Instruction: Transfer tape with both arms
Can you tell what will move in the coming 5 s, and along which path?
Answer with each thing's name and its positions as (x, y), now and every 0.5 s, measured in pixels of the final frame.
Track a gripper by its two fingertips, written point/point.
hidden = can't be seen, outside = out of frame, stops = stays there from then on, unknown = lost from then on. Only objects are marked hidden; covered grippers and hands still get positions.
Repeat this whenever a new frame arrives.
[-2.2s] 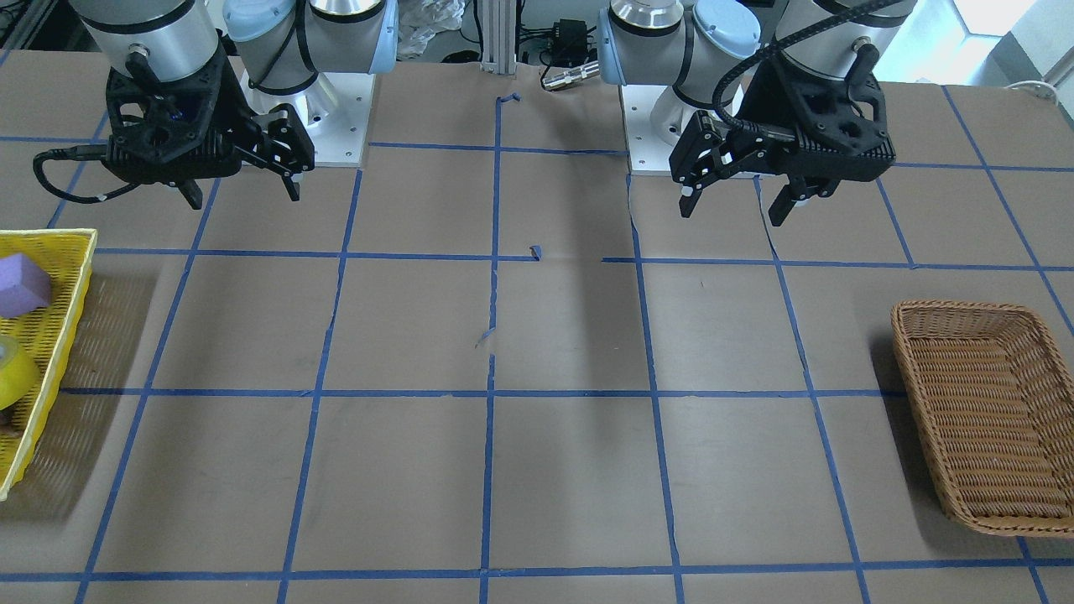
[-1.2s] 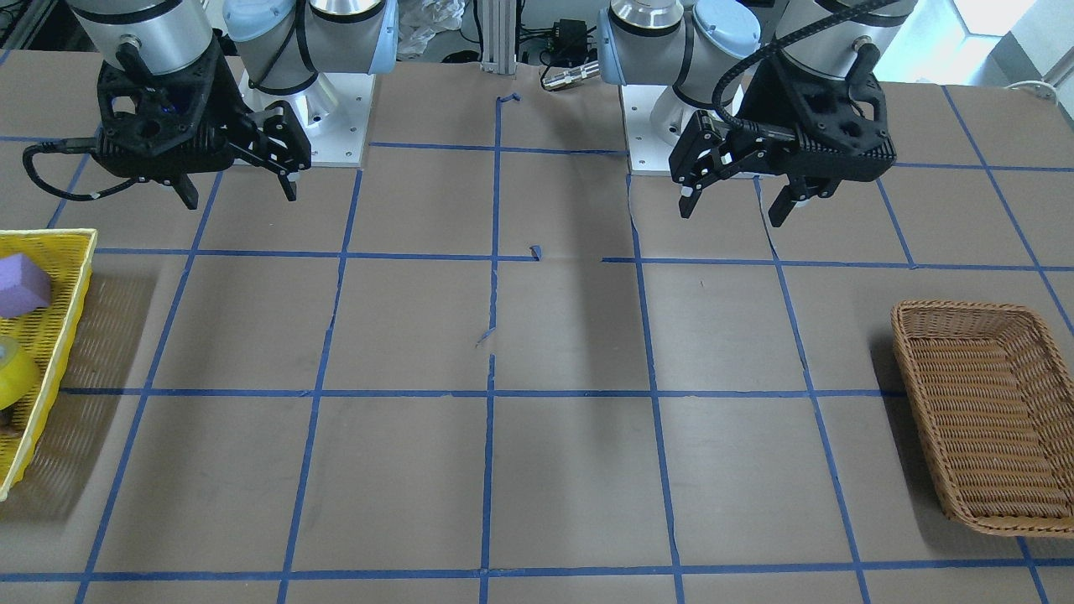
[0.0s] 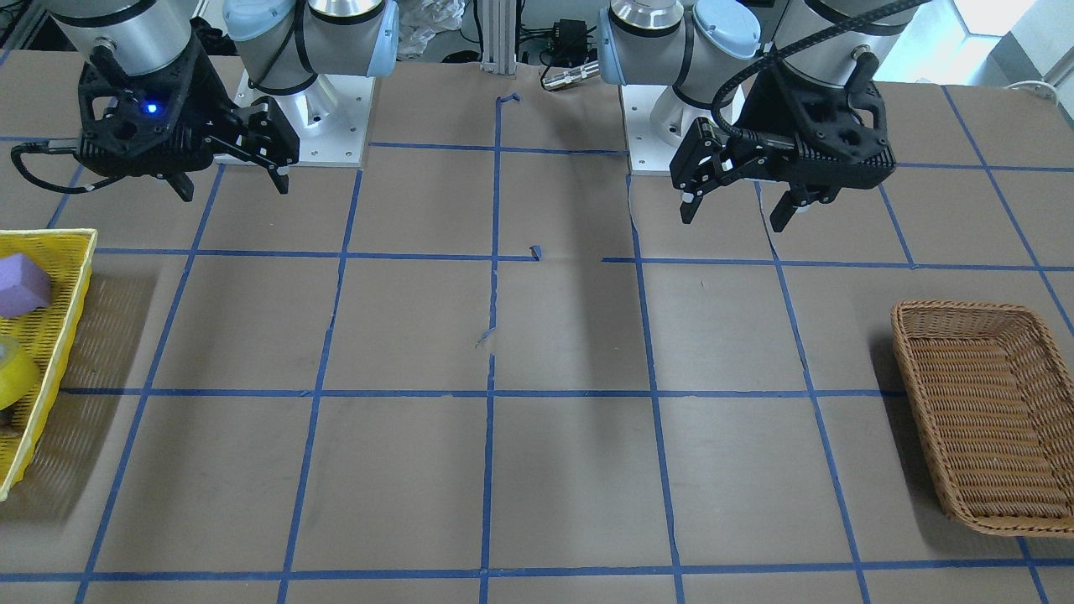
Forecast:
yellow tape roll: (3, 372) (3, 372) (3, 372) (3, 372) (3, 372) (3, 372) hidden hidden hidden hidden (351, 372)
robot's left gripper: (769, 226)/(688, 218) (783, 222)/(700, 216) (790, 221)/(706, 216) stops
robot's right gripper: (276, 187)/(188, 193) (283, 185)/(197, 192) (146, 212)/(59, 202) outside (0, 345)/outside outside outside outside outside (128, 383)/(117, 373) (378, 399)/(370, 387)

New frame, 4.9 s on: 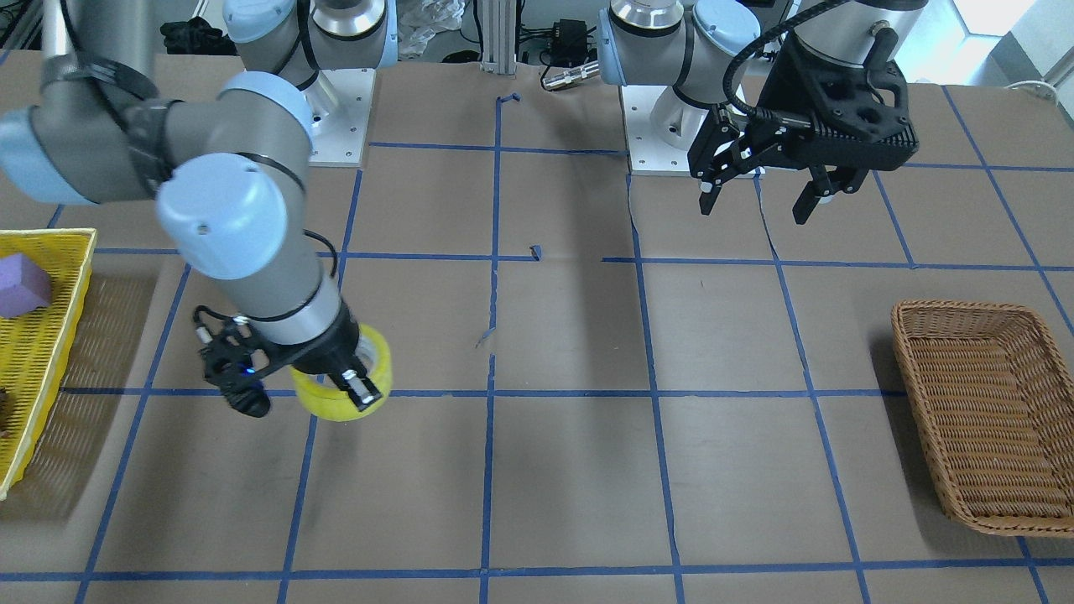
yellow tape roll: (342, 372) (411, 372) (475, 372) (481, 369) (486, 366) (490, 364) (490, 364) (490, 364) (490, 364) (494, 360) (499, 355)
robot's left gripper: (792, 218)/(707, 210) (793, 218)/(708, 208) (793, 215)/(708, 205) (784, 219)/(700, 208) (783, 219)/(699, 207) (773, 235)/(690, 225) (668, 316)/(592, 310) (580, 362)/(513, 359) (554, 369)/(493, 365) (538, 360)/(509, 357) (532, 355)/(518, 353)
robot's right gripper: (354, 396)/(345, 384) (473, 403)/(467, 390) (500, 394)/(494, 381) (502, 385)/(496, 373) (508, 399)/(491, 367) (396, 392)/(347, 352) (230, 288)/(155, 264) (237, 205)/(157, 184) (278, 177)/(194, 172) (285, 174)/(199, 174) (276, 173)/(188, 172)

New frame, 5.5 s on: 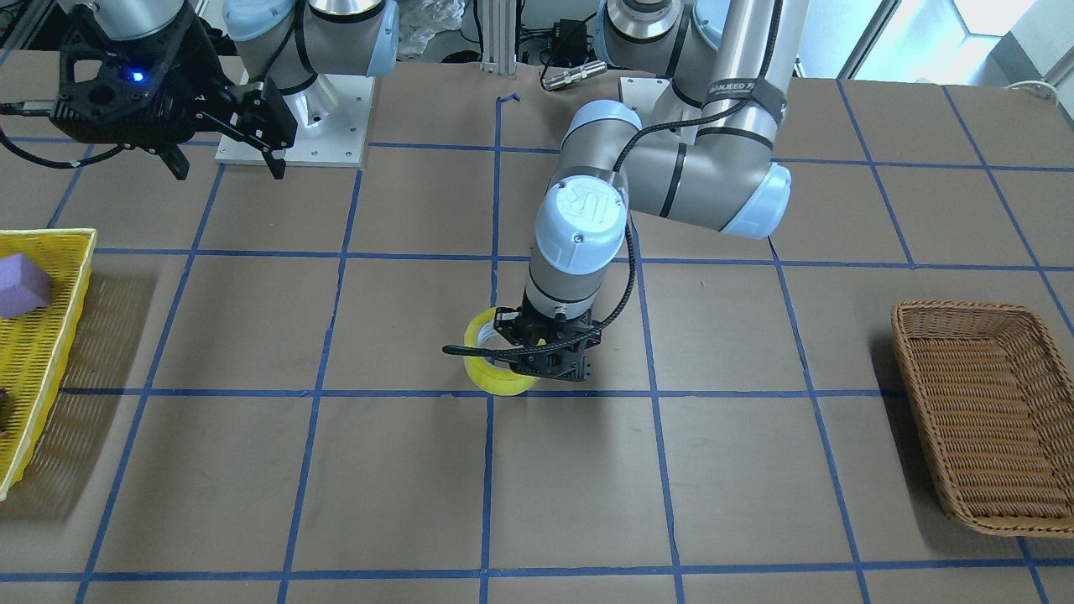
yellow tape roll: (503, 351) (669, 368) (834, 385) (999, 402) (988, 409) (975, 414) stops
robot's left gripper: (569, 357)/(554, 355) (748, 369)/(731, 366) (961, 386)/(945, 381) (1045, 415)/(1029, 409) (1033, 430)/(1019, 423) (1017, 433)/(965, 411) (941, 384)/(868, 362) (763, 317)/(683, 301) (761, 209)/(675, 196) (806, 176)/(720, 168) (809, 194)/(722, 188)

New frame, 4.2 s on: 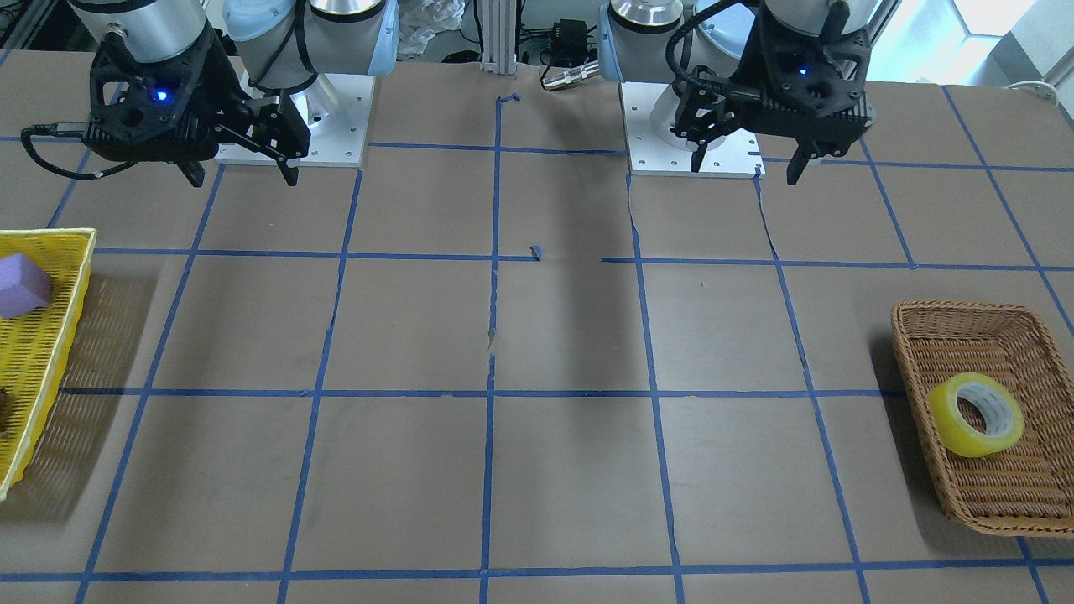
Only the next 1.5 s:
robot's left gripper: (785, 179)/(698, 168) (814, 191)/(726, 186) (796, 192)/(711, 184) (794, 189)/(709, 179)

